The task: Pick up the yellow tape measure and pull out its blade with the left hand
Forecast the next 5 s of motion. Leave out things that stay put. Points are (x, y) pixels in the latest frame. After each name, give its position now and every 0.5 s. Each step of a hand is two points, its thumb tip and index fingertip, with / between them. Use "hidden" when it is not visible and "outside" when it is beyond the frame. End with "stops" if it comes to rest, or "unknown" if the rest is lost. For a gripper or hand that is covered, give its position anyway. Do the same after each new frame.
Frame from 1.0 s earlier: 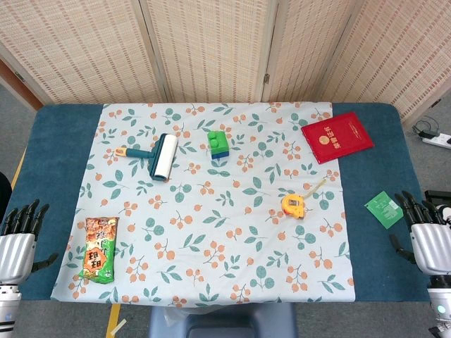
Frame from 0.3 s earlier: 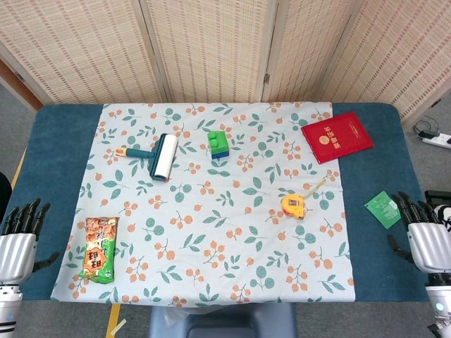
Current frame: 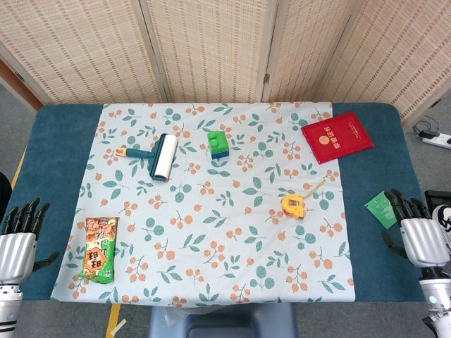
yellow tape measure: (293, 206) (293, 206) (293, 206) (287, 204) (276, 202) (276, 201) (276, 201) (273, 198) (256, 194) (223, 191) (205, 192)
left robot hand: (58, 253)/(49, 204) (58, 254)/(49, 205) (54, 256)/(43, 206) (51, 257)/(39, 207) (47, 257)/(35, 208) (50, 257)/(38, 209) (49, 257)/(37, 209) (64, 250)/(52, 201) (121, 224)/(116, 174) (172, 210)/(171, 157) (192, 209)/(195, 157)
right robot hand: (383, 233)/(385, 192) (343, 223)/(339, 181) (319, 212)/(311, 173) (292, 211)/(281, 174) (273, 212)/(259, 176) (280, 214)/(267, 179) (279, 211)/(268, 186) (274, 207)/(267, 185) (256, 205)/(252, 181) (223, 203)/(220, 177) (204, 205)/(201, 179)

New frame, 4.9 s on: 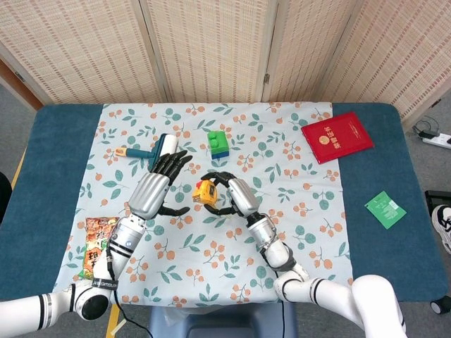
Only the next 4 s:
yellow tape measure: (205, 192) (205, 193) (208, 195) (211, 194) (213, 194) (213, 193) (214, 192) (214, 188) (222, 187)
left robot hand: (190, 208)/(192, 156) (204, 211)/(207, 159) (207, 206)/(210, 156) (207, 203)/(209, 154) (203, 201)/(205, 153) (202, 197)/(205, 161) (201, 194)/(201, 177) (200, 192)/(199, 186) (192, 185)/(191, 182)
right robot hand: (204, 205)/(202, 179) (204, 205)/(201, 179) (208, 207)/(204, 181) (210, 206)/(206, 180) (212, 206)/(208, 180) (212, 205)/(208, 179) (213, 204)/(209, 178) (213, 200)/(210, 174) (221, 199)/(217, 173)

